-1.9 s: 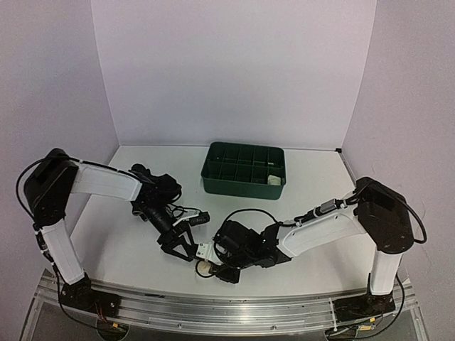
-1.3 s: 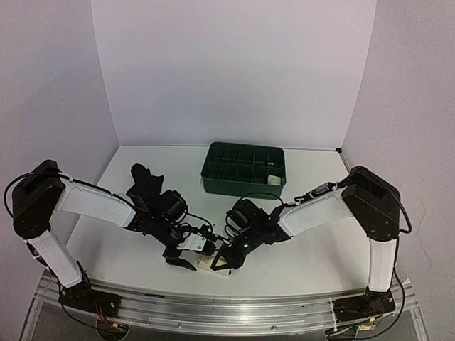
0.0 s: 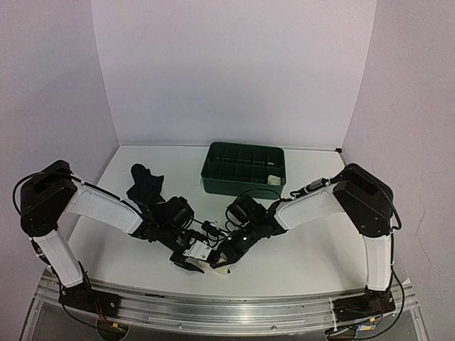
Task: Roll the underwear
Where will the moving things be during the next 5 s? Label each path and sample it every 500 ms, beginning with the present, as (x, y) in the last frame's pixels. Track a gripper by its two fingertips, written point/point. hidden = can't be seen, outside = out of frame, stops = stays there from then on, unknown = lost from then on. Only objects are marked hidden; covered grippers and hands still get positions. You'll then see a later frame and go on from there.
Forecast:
rolled beige underwear: (215, 265) (218, 263) (218, 261) (217, 259) (217, 259) (216, 258) (216, 258) (216, 260) (216, 262) (220, 259) (237, 225)
robot's left gripper: (212, 253)/(203, 270) (211, 256)/(208, 262) (211, 256)/(209, 261) (212, 255)/(210, 261) (210, 256)/(208, 261) (210, 256)/(208, 261) (208, 255)/(206, 260) (210, 257)/(207, 262) (210, 257)/(208, 262) (210, 250)/(204, 265) (187, 207)/(187, 223)
robot's right gripper: (213, 265)/(214, 264) (214, 262)/(217, 258) (231, 255)/(238, 237) (223, 275)/(231, 252) (216, 265)/(225, 243) (212, 264)/(217, 252) (212, 260)/(217, 250) (216, 270)/(223, 257) (212, 268)/(218, 255) (217, 264)/(220, 259) (244, 240)/(248, 237)

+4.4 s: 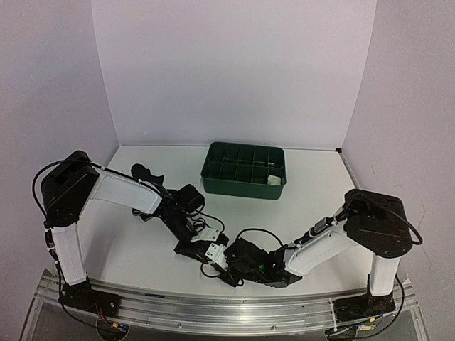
rolled beige underwear: (216, 262) (232, 250) (248, 158) hidden hidden hidden hidden (260, 180) stops
robot's left gripper: (210, 257)/(207, 263) (195, 222)/(192, 238) (172, 193)/(180, 206) (166, 197)/(176, 209) (166, 197)/(176, 209) (166, 198)/(176, 210) (165, 198)/(175, 211) (165, 198)/(175, 211) (165, 198)/(175, 210) (143, 196)/(156, 207) (136, 202)/(144, 215)
robot's right gripper: (214, 264)/(217, 259) (234, 257)/(238, 254) (250, 163)/(255, 163) (263, 176)/(267, 176) (260, 177)/(264, 177) (256, 180)/(260, 180) (253, 180)/(264, 180) (254, 179)/(265, 178) (252, 172)/(262, 171) (230, 167)/(244, 162) (194, 193)/(208, 186)

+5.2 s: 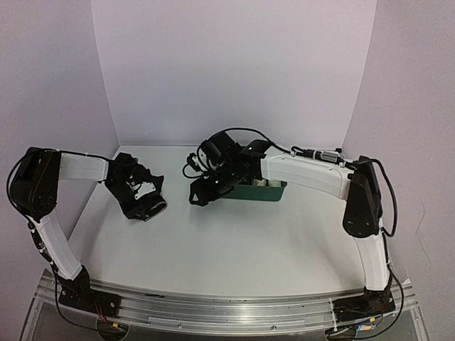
black striped underwear: (146, 193) (147, 194) (156, 183) (168, 162) (151, 157) (166, 156) (157, 162) (163, 162) stops
robot's left gripper: (137, 208)/(143, 218) (143, 206)/(143, 207) (156, 135)/(156, 135) (149, 113)/(149, 112) (150, 110)/(150, 109) (150, 107)/(151, 106) stops
robot's right gripper: (192, 201)/(205, 195) (189, 205)/(202, 200) (191, 209)/(204, 202) (165, 189)/(181, 169) (136, 187)/(155, 171) (154, 174)/(172, 162) (171, 180)/(186, 168) (162, 185)/(173, 176) (158, 189)/(168, 182) (150, 177)/(160, 168) (145, 139)/(160, 128)

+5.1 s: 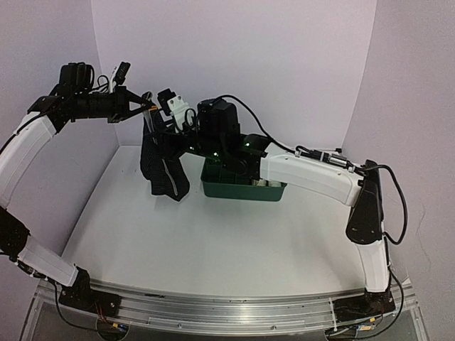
black striped underwear: (161, 159) (164, 161) (166, 168) (167, 172) (158, 161) (165, 213) (175, 247) (180, 249) (180, 249) (179, 246) (178, 242)
robot's left gripper: (150, 105)/(151, 105) (150, 105)/(151, 105) (151, 105)/(151, 105) (137, 128)/(137, 127) (120, 138)/(120, 138) (114, 240)/(117, 242) (115, 230)/(115, 241) (151, 214)/(152, 223) (174, 216)/(175, 227) (181, 226)/(182, 229) (164, 224)/(164, 225)
robot's right gripper: (146, 137)/(161, 126) (148, 151)/(159, 143) (158, 174)/(165, 169) (181, 178)/(182, 178) (185, 155)/(185, 155) (191, 264)/(191, 264) (214, 272)/(214, 272) (250, 244)/(248, 230) (206, 223)/(206, 223) (226, 255)/(226, 255) (237, 216)/(237, 216)

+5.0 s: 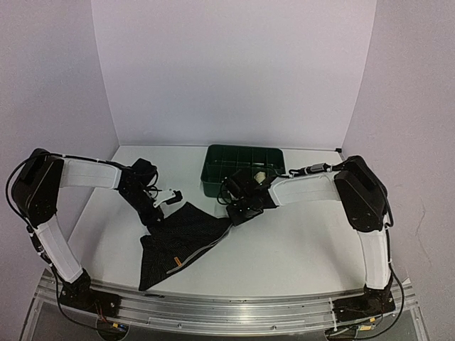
black striped underwear: (178, 242) (177, 240) (178, 239) (178, 239) (178, 239) (179, 241) (183, 246) (186, 248) (188, 240) (188, 234) (188, 234)
robot's left gripper: (164, 224)/(164, 225) (164, 215)/(169, 224) (134, 186)/(143, 197) (133, 202)/(142, 212) (133, 203)/(142, 213) (144, 237)/(144, 252) (147, 272)/(139, 289) (159, 270)/(149, 288) (159, 243)/(150, 260) (147, 257)/(134, 274) (148, 264)/(144, 271)
robot's right gripper: (237, 216)/(237, 216) (217, 217)/(224, 207) (153, 257)/(162, 244) (159, 265)/(167, 258) (164, 271)/(166, 269) (174, 265)/(174, 265) (213, 282)/(213, 282) (218, 274)/(218, 274) (212, 265)/(212, 265) (205, 266)/(205, 266) (205, 266)/(205, 266)

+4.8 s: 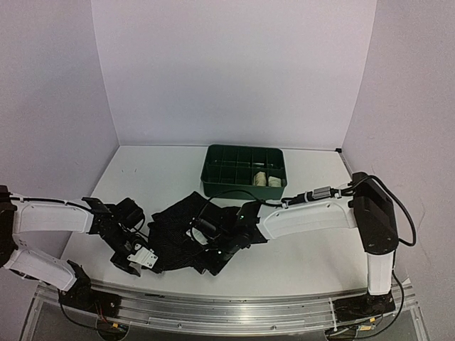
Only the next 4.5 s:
black striped underwear: (188, 234) (188, 234) (180, 255) (185, 255) (191, 248) (194, 243) (196, 240) (197, 238) (199, 238) (201, 237)
robot's left gripper: (148, 260)/(139, 275) (147, 260)/(147, 261) (137, 258)/(137, 258) (139, 245)/(139, 245) (168, 218)/(168, 219) (175, 213)/(175, 214) (181, 211)/(181, 211) (183, 214)/(183, 215) stops
robot's right gripper: (205, 266)/(205, 266) (208, 268)/(208, 268) (204, 290)/(205, 290) (205, 282)/(205, 282) (229, 242)/(229, 242) (232, 234)/(232, 234) (237, 234)/(237, 234) (237, 230)/(244, 227) (223, 219)/(226, 218) (234, 236)/(234, 236)

